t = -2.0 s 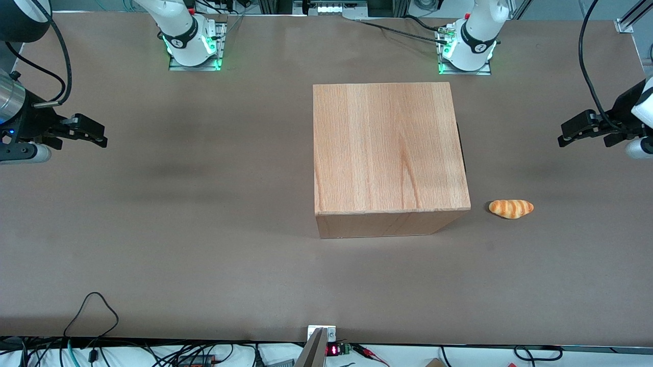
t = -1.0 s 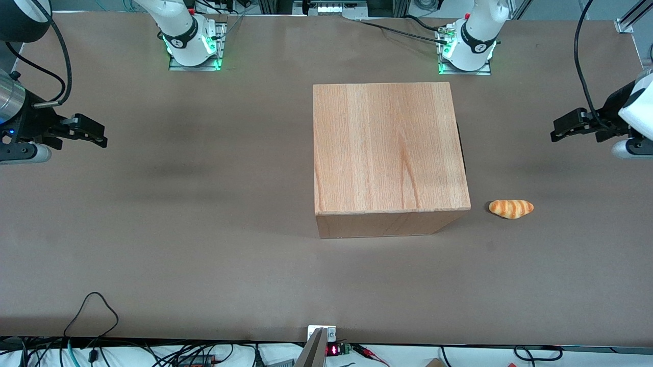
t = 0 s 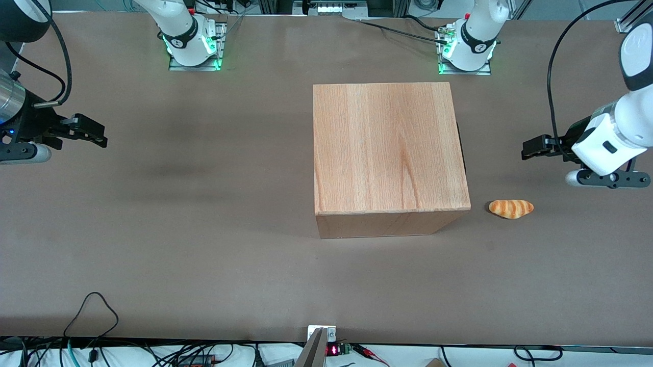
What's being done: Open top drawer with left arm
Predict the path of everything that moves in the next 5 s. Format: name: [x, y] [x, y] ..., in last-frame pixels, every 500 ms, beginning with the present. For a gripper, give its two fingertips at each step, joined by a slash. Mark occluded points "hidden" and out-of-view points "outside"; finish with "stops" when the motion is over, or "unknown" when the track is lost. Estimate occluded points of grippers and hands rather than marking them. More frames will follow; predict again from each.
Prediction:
gripper: [524, 156]/[562, 158] [504, 162]/[538, 164] [489, 163]/[521, 166] [473, 164]/[502, 166] [470, 164]/[498, 166] [465, 163]/[492, 165] [461, 158]/[488, 160] [460, 158]/[487, 159] [460, 159]/[486, 160] stops

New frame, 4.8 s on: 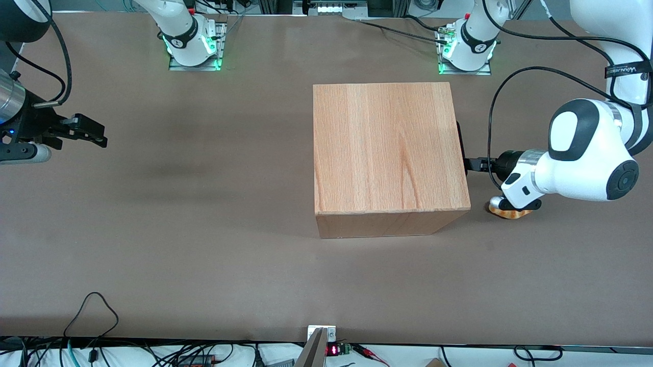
wooden top drawer with black handle: [400, 153] [405, 153] [410, 153] [419, 153] [431, 153] [443, 153] [455, 153] [465, 153] [470, 153] [475, 153] [481, 153]
gripper: [459, 162]/[485, 163] [460, 165]/[485, 166] [467, 168]/[492, 168] [476, 169]/[500, 168] [487, 169]/[511, 167] [498, 169]/[521, 167] [513, 169]/[535, 165] [520, 169]/[543, 165] [525, 169]/[547, 165] [533, 169]/[555, 164] [538, 169]/[559, 165]

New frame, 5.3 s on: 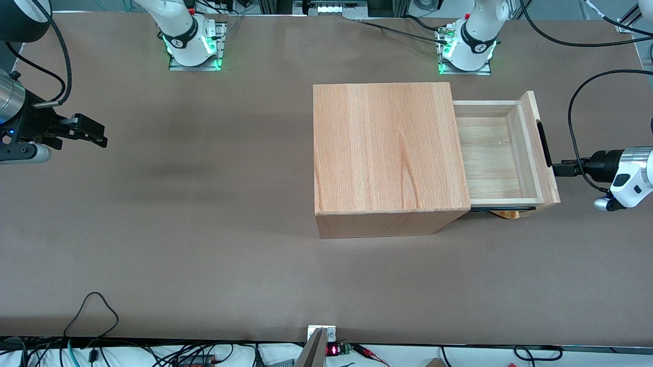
gripper: [539, 169]/[561, 165] [543, 169]/[565, 165] [543, 169]/[565, 165] [545, 169]/[567, 166] [546, 169]/[567, 166] [549, 169]/[570, 166] [554, 168]/[576, 165] [560, 164]/[582, 161] [569, 160]/[592, 157] [578, 154]/[603, 152] [563, 145]/[593, 145]

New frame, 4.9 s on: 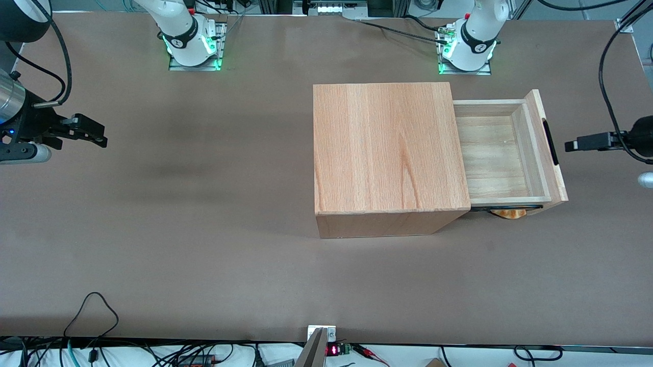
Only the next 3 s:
gripper: [566, 147]/[596, 147] [553, 133]/[588, 135] [550, 120]/[588, 122] [555, 102]/[596, 104] [551, 111]/[591, 111] [557, 108]/[597, 107] [555, 108]/[595, 106]

